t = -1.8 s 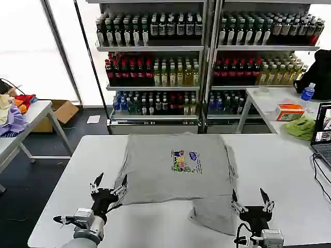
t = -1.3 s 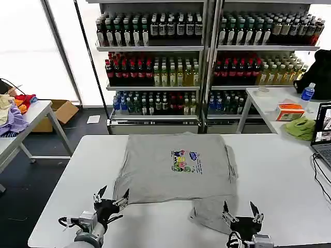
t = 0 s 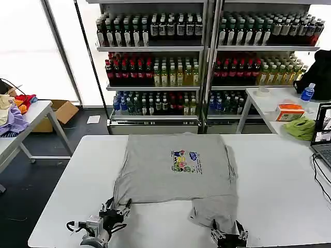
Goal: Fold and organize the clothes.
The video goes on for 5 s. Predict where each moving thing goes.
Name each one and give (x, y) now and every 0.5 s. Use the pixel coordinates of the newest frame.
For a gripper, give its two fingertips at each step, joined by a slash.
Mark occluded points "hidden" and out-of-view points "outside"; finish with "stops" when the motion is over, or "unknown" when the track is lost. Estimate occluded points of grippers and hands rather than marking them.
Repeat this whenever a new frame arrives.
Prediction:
gray printed shirt: (178, 173) (178, 172) (178, 169) (177, 165) (177, 159) (177, 156) stops
robot's left gripper: (123, 200)/(124, 200) (124, 203)/(125, 203) (129, 192)/(129, 192) (129, 170)/(129, 170) (133, 159)/(133, 159) (127, 152)/(142, 152) (124, 153)/(139, 153) (122, 157)/(138, 157) (120, 162)/(136, 162) (125, 167)/(127, 167) (125, 170)/(125, 170)
robot's right gripper: (221, 222)/(226, 222) (224, 220)/(224, 220) (227, 198)/(227, 198) (226, 170)/(226, 170) (220, 154)/(220, 154) (205, 145)/(221, 144) (205, 143)/(222, 142) (215, 146)/(232, 146) (220, 163)/(238, 163) (229, 173)/(230, 173) (229, 177)/(229, 177)

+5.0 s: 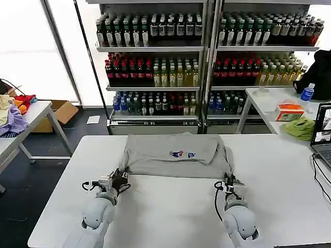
gray printed shirt: (177, 156) (176, 158) (176, 163) (178, 179) (180, 195) stops
robot's left gripper: (125, 170)/(125, 170) (122, 170)/(122, 170) (117, 178)/(117, 178) (118, 207)/(118, 207) (109, 215)/(130, 217) (111, 191)/(132, 192) (112, 163)/(132, 166) (119, 152)/(136, 155) (118, 156)/(133, 157) (114, 158)/(129, 160) (118, 161)/(132, 163)
robot's right gripper: (229, 177)/(229, 177) (230, 179)/(230, 179) (235, 187)/(235, 187) (243, 216)/(243, 216) (238, 220)/(261, 222) (251, 188)/(276, 192) (244, 157)/(266, 159) (215, 143)/(232, 142) (205, 146)/(220, 143) (204, 144)/(218, 142) (203, 146)/(218, 145)

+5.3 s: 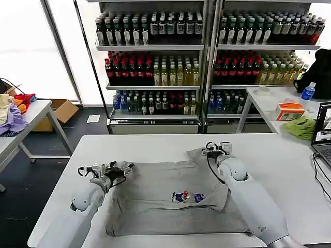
gray printed shirt: (179, 196) (179, 196) (179, 196) (179, 195) (179, 196) (179, 202) (179, 207) stops
robot's left gripper: (119, 163)/(133, 164) (127, 166)/(127, 166) (130, 167)/(130, 167) (128, 160)/(128, 160) (125, 163)/(125, 163) (122, 177)/(122, 177) (122, 187)/(122, 187) (121, 190)/(127, 191) (116, 186)/(133, 190) (112, 188)/(130, 190) (115, 195)/(132, 196)
robot's right gripper: (204, 149)/(218, 147) (209, 151)/(209, 151) (210, 154)/(210, 154) (213, 146)/(213, 146) (216, 151)/(216, 151) (228, 173)/(228, 173) (233, 188)/(233, 188) (234, 195)/(234, 195) (226, 200)/(246, 200) (233, 182)/(254, 182) (233, 175)/(254, 175)

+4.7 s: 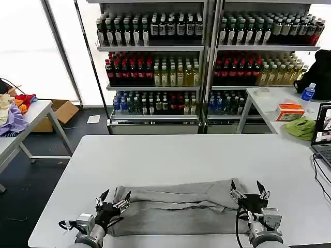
gray printed shirt: (178, 209) (178, 209) (178, 208) (165, 206) (103, 197) (103, 196) (113, 197) (119, 197) stops
robot's left gripper: (113, 190)/(131, 192) (124, 198)/(124, 198) (124, 200)/(124, 200) (115, 195)/(115, 195) (45, 176)/(45, 176) (61, 169)/(61, 169) (117, 181)/(117, 181) (139, 181)/(139, 181) (141, 180)/(158, 183) (136, 175)/(153, 176) (96, 175)/(114, 173)
robot's right gripper: (232, 178)/(254, 179) (233, 173)/(255, 173) (238, 167)/(260, 168) (238, 165)/(260, 167) (233, 163)/(254, 165) (237, 165)/(260, 167) (244, 172)/(268, 175) (244, 178)/(269, 181) (243, 180)/(267, 183) (234, 180)/(258, 181) (224, 178)/(246, 179)

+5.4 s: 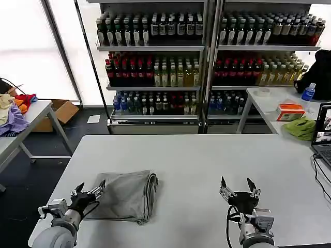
gray printed shirt: (120, 197) (120, 197) (120, 197) (107, 193) (74, 182) (90, 175) (113, 181) (138, 190) stops
robot's left gripper: (88, 182)/(105, 180) (92, 188)/(102, 186) (101, 190)/(101, 190) (90, 186)/(90, 186) (43, 164)/(43, 164) (83, 165)/(83, 165) (139, 170)/(139, 170) (152, 169)/(169, 170) (136, 164)/(153, 165) (100, 158)/(119, 158) (88, 159)/(108, 159)
robot's right gripper: (223, 176)/(244, 177) (221, 176)/(242, 177) (221, 176)/(242, 177) (220, 174)/(241, 175) (219, 174)/(240, 174) (225, 177)/(246, 178) (228, 181)/(250, 183) (225, 184)/(247, 185) (207, 184)/(226, 185) (177, 178)/(193, 178) (159, 181)/(171, 181)

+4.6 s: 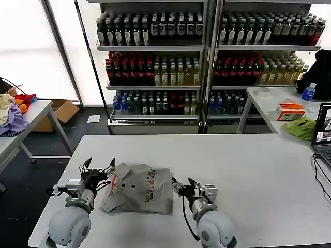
gray printed shirt: (138, 190) (138, 190) (141, 189) (163, 183) (183, 178) (186, 177) stops
robot's left gripper: (96, 158)/(115, 158) (88, 159)/(107, 159) (86, 159)/(105, 159) (88, 160)/(108, 160) (92, 160)/(112, 160) (95, 162)/(114, 162) (97, 165)/(116, 165) (96, 168)/(116, 167) (97, 170)/(116, 169) (95, 166)/(114, 165) (95, 163)/(115, 162)
robot's right gripper: (172, 178)/(188, 178) (163, 182)/(163, 182) (164, 184)/(164, 184) (182, 176)/(182, 176) (200, 169)/(217, 167) (202, 161)/(219, 158) (188, 159)/(204, 157) (191, 159)/(207, 159) (192, 162)/(207, 162) (200, 155)/(218, 154) (223, 159)/(243, 159)

